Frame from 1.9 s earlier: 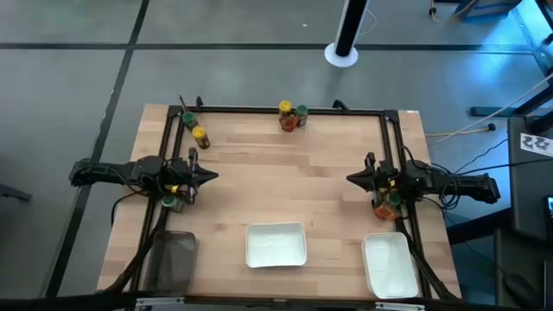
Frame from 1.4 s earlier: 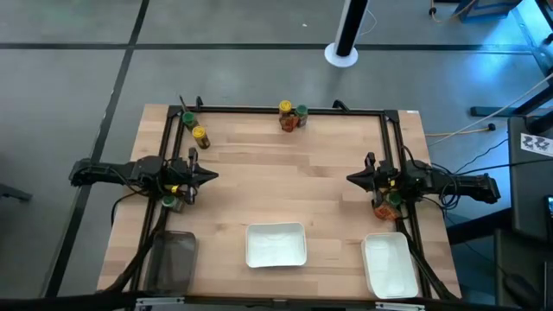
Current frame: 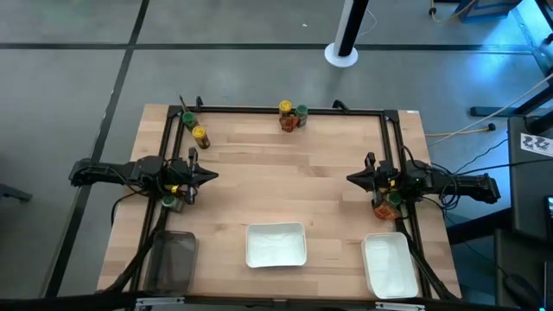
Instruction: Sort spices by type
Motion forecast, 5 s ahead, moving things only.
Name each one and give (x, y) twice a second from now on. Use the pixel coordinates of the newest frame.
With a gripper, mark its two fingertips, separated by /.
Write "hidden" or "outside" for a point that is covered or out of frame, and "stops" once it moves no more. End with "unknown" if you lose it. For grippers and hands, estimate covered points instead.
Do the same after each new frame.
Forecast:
robot's left gripper: (219, 175)/(219, 175) (219, 175)/(219, 175) (215, 169)/(215, 170) (211, 161)/(211, 161) (224, 158)/(224, 158) (241, 156)/(242, 157) (246, 159)/(246, 159) stops
robot's right gripper: (346, 179)/(346, 178) (346, 179)/(346, 178) (350, 171)/(350, 170) (362, 165)/(361, 164) (362, 162)/(362, 161) (360, 160)/(360, 160) (363, 174)/(363, 174) (380, 196)/(381, 195) (395, 211)/(396, 210) (392, 216)/(402, 208) (387, 220)/(395, 212)

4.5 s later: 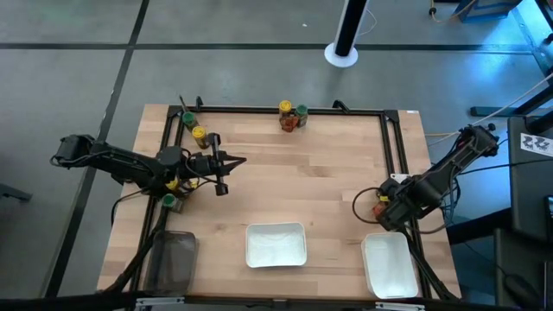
orange spice bag: (385, 211) hidden hidden hidden hidden (383, 214) (382, 225) (385, 247) hidden hidden hidden
robot's right gripper: (392, 216)/(402, 208) (387, 220)/(395, 212) (384, 218)/(390, 214) (385, 215)/(386, 214) (387, 214)/(387, 214) (386, 215)/(387, 215) (387, 231)/(387, 231) (392, 248)/(392, 248) (386, 249)/(386, 249) stops

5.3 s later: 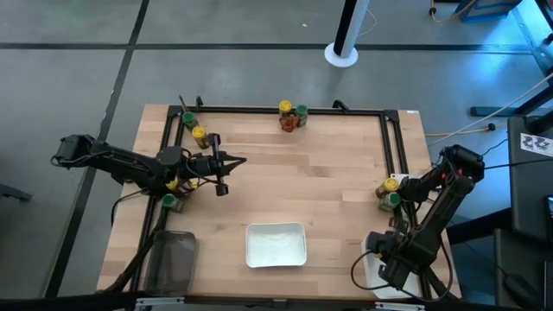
robot's left gripper: (247, 160)/(247, 160) (247, 160)/(247, 160) (247, 160)/(247, 160) (249, 162)/(249, 162) (257, 157)/(257, 157) (251, 144)/(252, 146) (227, 114)/(237, 127) (212, 113)/(225, 123) (196, 117)/(210, 126) (192, 120)/(206, 129) (192, 123)/(206, 131)
robot's right gripper: (385, 253)/(387, 245) (382, 246)/(387, 234) (352, 216)/(357, 204) (342, 212)/(346, 201) (321, 204)/(325, 193) (316, 200)/(319, 190) stops

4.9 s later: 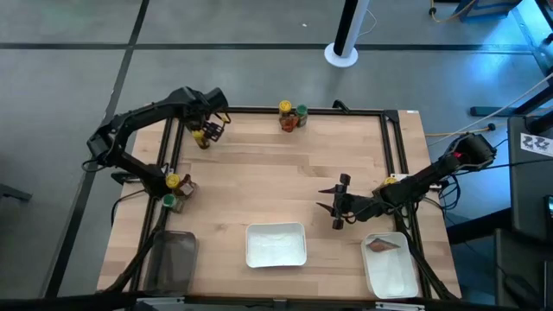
yellow-capped spice jar: (200, 137) (200, 137) (201, 139) (202, 139) (206, 142) (213, 143) hidden (267, 208) hidden hidden hidden
robot's left gripper: (192, 123)/(206, 131) (192, 127)/(205, 135) (195, 134)/(207, 142) (199, 133)/(208, 140) (203, 137)/(211, 144) (220, 139)/(226, 148) (249, 160)/(253, 171) (267, 190)/(267, 203) (270, 220)/(269, 234) (263, 228)/(264, 243) (261, 230)/(260, 245)

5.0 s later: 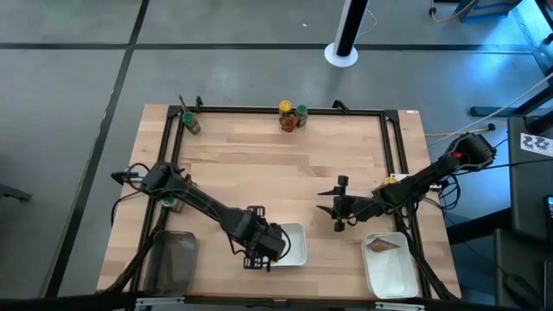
robot's left gripper: (261, 230)/(260, 245) (261, 230)/(260, 245) (262, 231)/(261, 246) (262, 231)/(262, 246) (262, 230)/(261, 245) (262, 230)/(261, 245) (261, 228)/(260, 250) (256, 222)/(256, 246) (230, 185)/(239, 208) (227, 183)/(239, 204) (215, 176)/(228, 195)

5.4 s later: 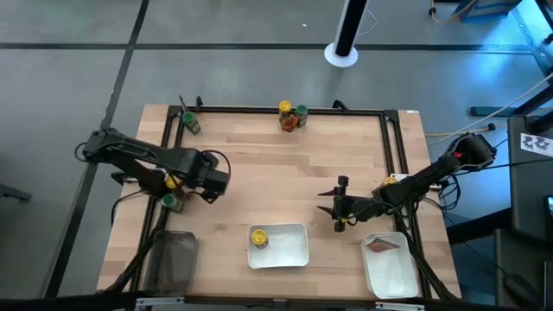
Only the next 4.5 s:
dark red spice bag: (184, 187) (184, 187) (184, 187) (184, 187) (184, 187) hidden hidden (206, 190) (241, 191) (269, 191)
robot's left gripper: (191, 173)/(207, 188) (182, 174)/(197, 186) (185, 172)/(200, 183) (187, 177)/(202, 189) (188, 183)/(202, 196) (188, 189)/(198, 201) (194, 197)/(195, 198) (209, 192)/(209, 192) (243, 185)/(243, 185) (270, 189)/(270, 189)
robot's right gripper: (317, 206)/(318, 195) (316, 205)/(317, 195) (316, 206)/(317, 195) (316, 206)/(317, 195) (316, 205)/(317, 195) (316, 205)/(317, 194) (316, 204)/(318, 194) (316, 205)/(317, 194) (312, 207)/(313, 196) (299, 202)/(301, 183)

